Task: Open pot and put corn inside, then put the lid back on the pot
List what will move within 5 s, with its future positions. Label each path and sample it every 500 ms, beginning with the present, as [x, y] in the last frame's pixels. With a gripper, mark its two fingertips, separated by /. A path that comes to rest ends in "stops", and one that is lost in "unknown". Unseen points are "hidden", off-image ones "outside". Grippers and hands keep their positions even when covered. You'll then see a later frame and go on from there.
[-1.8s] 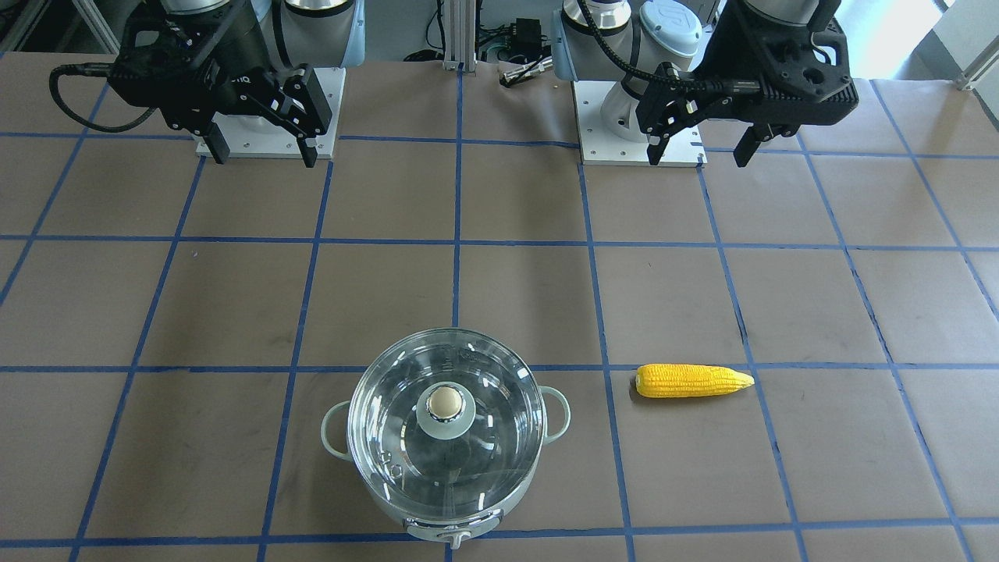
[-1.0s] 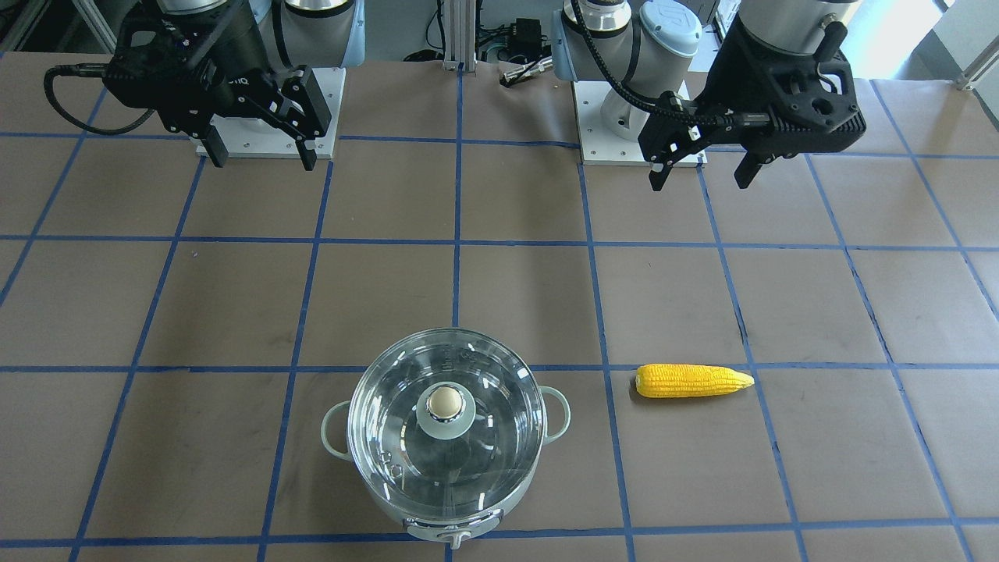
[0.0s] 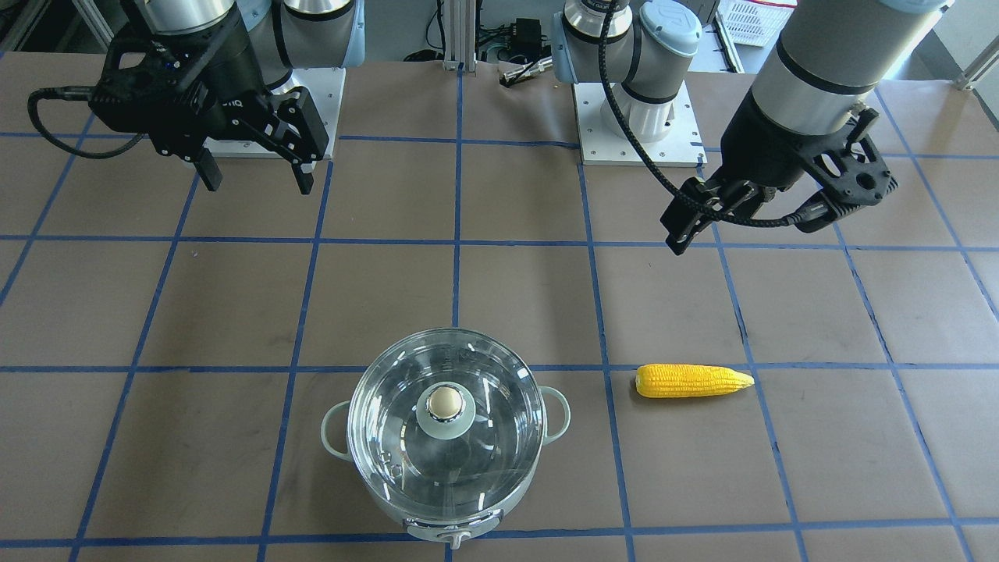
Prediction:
glass pot lid: [446, 418] [446, 418] [446, 418] [446, 418] [446, 418] [446, 418] [446, 418] [395, 373] [319, 306] [257, 247] [243, 217]
robot's left gripper: [735, 220]/[676, 249] [755, 231]/[712, 272] [745, 269]/[726, 326] [732, 302]/[738, 366] [710, 321]/[725, 382] [697, 344]/[712, 404] [689, 359]/[702, 417] [679, 350]/[689, 406] [678, 350]/[688, 405] [680, 354]/[689, 401] [683, 373]/[688, 396]
robot's right gripper: [304, 196]/[219, 191] [324, 298]/[233, 294] [425, 402]/[344, 395] [470, 430]/[394, 422] [474, 428]/[405, 423] [473, 423]/[412, 418] [459, 423]/[420, 420] [458, 414]/[417, 412] [380, 337]/[334, 336] [257, 221]/[209, 219] [245, 190]/[197, 189]

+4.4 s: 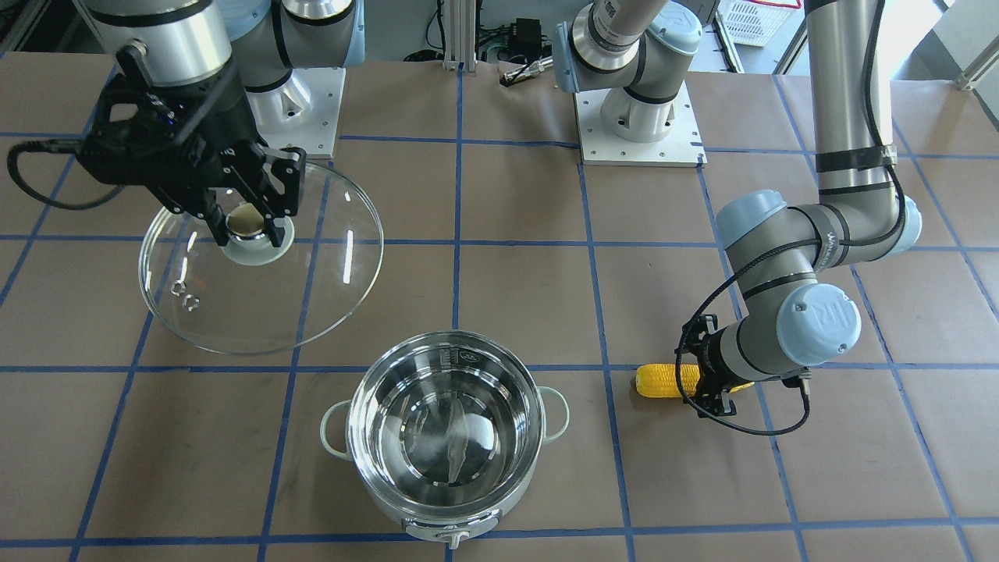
glass pot lid: [261, 254] [246, 224] [233, 195] [234, 195] [236, 194] [237, 194] [234, 196] [230, 198] stops
yellow corn cob: [692, 381] [696, 383] [699, 385] [666, 369] [633, 354] [597, 344] [545, 369] [492, 394] [451, 415] [448, 421] [447, 436]
robot's left gripper: [681, 351]/[690, 403] [681, 365]/[687, 396] [690, 379]/[695, 397] [695, 336]/[699, 355] [667, 316]/[671, 339] [579, 336]/[583, 361] [504, 373]/[508, 397] [446, 401]/[449, 426] [437, 406]/[439, 430] [437, 413]/[439, 437] [437, 416]/[440, 445]
robot's right gripper: [276, 244]/[228, 243] [245, 192]/[197, 190] [245, 184]/[198, 183] [248, 182]/[201, 181] [251, 182]/[203, 182] [250, 181]/[202, 182] [246, 184]/[197, 186] [243, 185]/[195, 187] stops

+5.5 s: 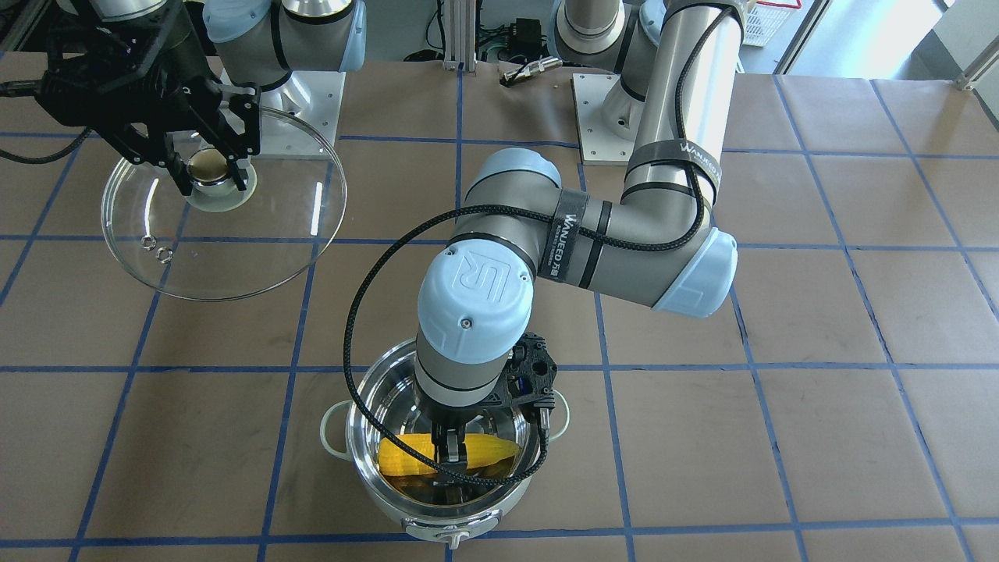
glass pot lid: [223, 201] [288, 276] [353, 350] [409, 383] [444, 402] [448, 414] stops
robot's left gripper: [440, 396]/[444, 461] [487, 366]/[478, 442] [613, 304]/[589, 369] [766, 215]/[714, 252] [825, 200]/[758, 227] [816, 200]/[738, 217] [735, 206]/[655, 212] [725, 209]/[645, 215] [724, 213]/[645, 218] stops
robot's right gripper: [240, 188]/[191, 192] [242, 220]/[192, 223] [349, 333]/[303, 337] [448, 385]/[406, 388] [464, 395]/[424, 398] [469, 410]/[430, 413] [464, 413]/[425, 417] [462, 416]/[423, 420] stops

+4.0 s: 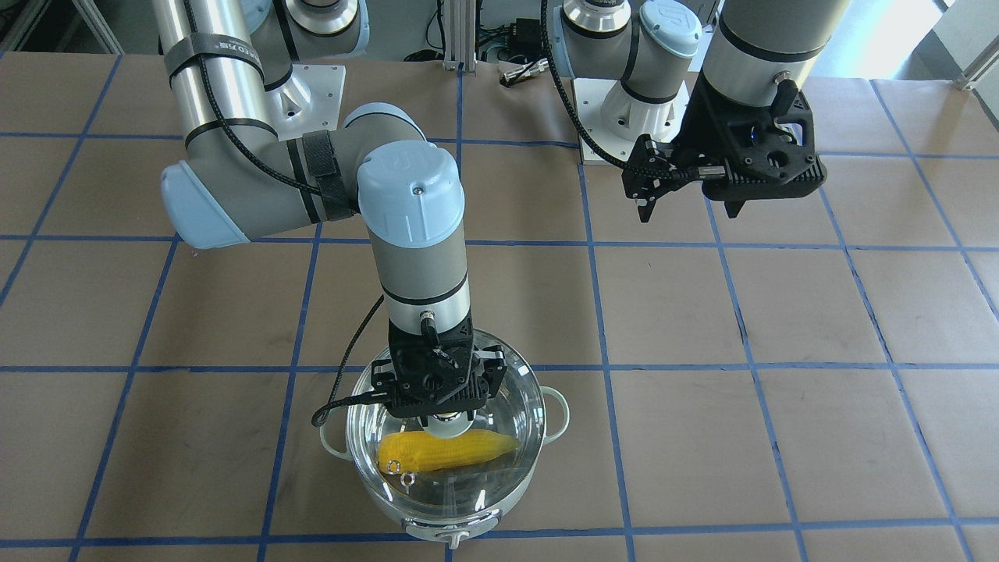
robot's right gripper: [464, 419]/[425, 423] [464, 421]/[424, 425] [464, 423]/[425, 428] [464, 424]/[424, 428] [473, 407]/[401, 418] [386, 334]/[302, 337] [319, 221]/[235, 216] [317, 190]/[233, 184] stops

